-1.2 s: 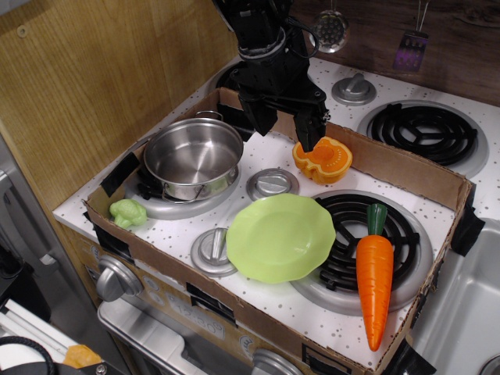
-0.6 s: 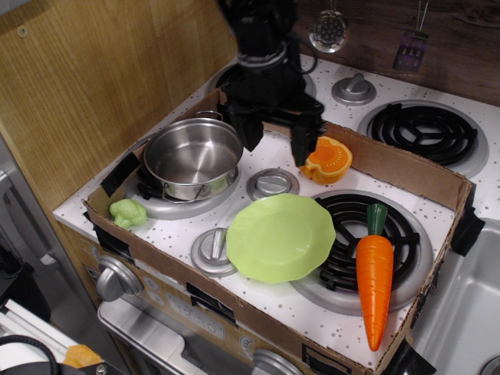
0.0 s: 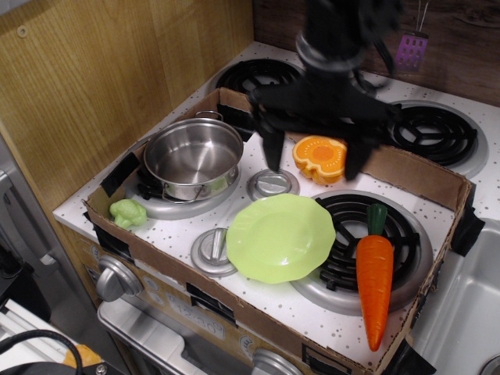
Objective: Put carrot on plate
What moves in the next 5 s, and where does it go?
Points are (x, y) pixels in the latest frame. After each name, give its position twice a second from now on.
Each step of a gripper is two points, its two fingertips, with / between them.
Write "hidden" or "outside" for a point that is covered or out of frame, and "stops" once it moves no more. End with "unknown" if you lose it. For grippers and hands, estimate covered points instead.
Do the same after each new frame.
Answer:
orange toy carrot: (375, 273) (375, 273) (375, 273) (375, 273) (376, 273) (373, 252) (340, 218) (300, 209) (280, 214) (257, 214) (242, 213)
black robot gripper: (274, 171)/(350, 179) (312, 221)/(388, 232) (334, 243)/(411, 253) (339, 268)/(417, 276) (342, 276)/(406, 283) (346, 255)/(399, 262) (314, 223)/(366, 232) (278, 214)/(323, 224) (264, 213)/(311, 224) (253, 200)/(311, 215) (259, 172)/(327, 192)

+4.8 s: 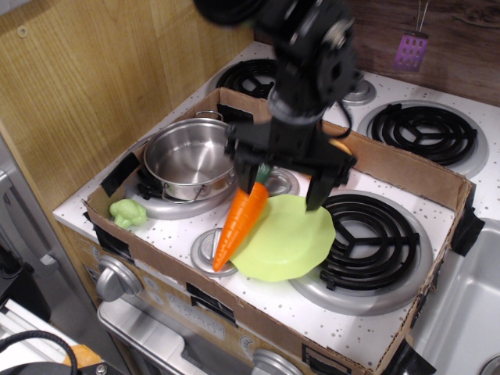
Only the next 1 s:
black robot gripper: (246, 192)/(312, 209) (278, 142)/(349, 167) (314, 108)/(389, 136)

